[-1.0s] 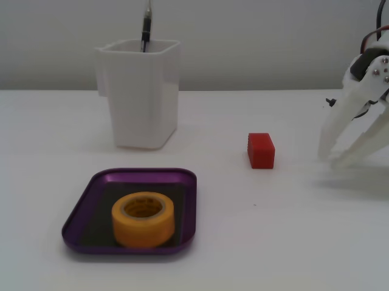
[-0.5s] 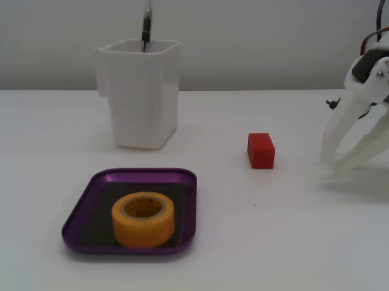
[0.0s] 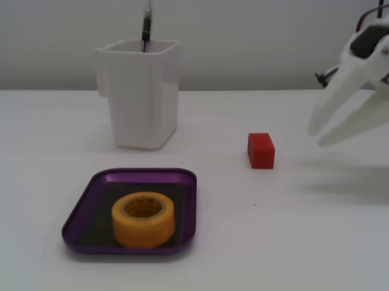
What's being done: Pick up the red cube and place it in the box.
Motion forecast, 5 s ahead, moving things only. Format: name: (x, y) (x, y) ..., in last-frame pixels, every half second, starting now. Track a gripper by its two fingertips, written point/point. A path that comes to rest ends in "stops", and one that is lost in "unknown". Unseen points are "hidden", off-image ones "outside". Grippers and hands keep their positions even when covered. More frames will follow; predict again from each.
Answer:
red cube: (261, 150) (261, 150) (261, 150) (275, 149) (314, 106) (306, 104) (228, 146) (181, 165) (169, 172) (160, 178) (155, 180)
gripper: (323, 140)/(321, 138) (300, 123)/(286, 116) (279, 157)/(251, 156) (274, 166)/(267, 166) (282, 104)/(274, 101) (305, 123)/(298, 117) (208, 158)/(201, 153) (170, 175)/(163, 171) (162, 193)/(155, 188) (167, 197)/(143, 184) (203, 81)/(159, 48)

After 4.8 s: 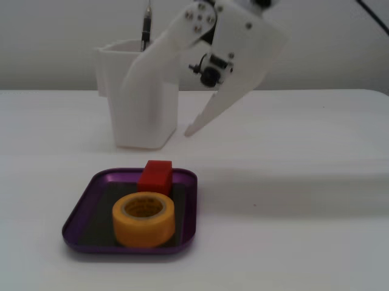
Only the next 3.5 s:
gripper: (173, 142)/(133, 116) (281, 75)/(236, 44) (331, 156)/(292, 127) (336, 191)/(298, 165) (338, 192)/(334, 189) stops

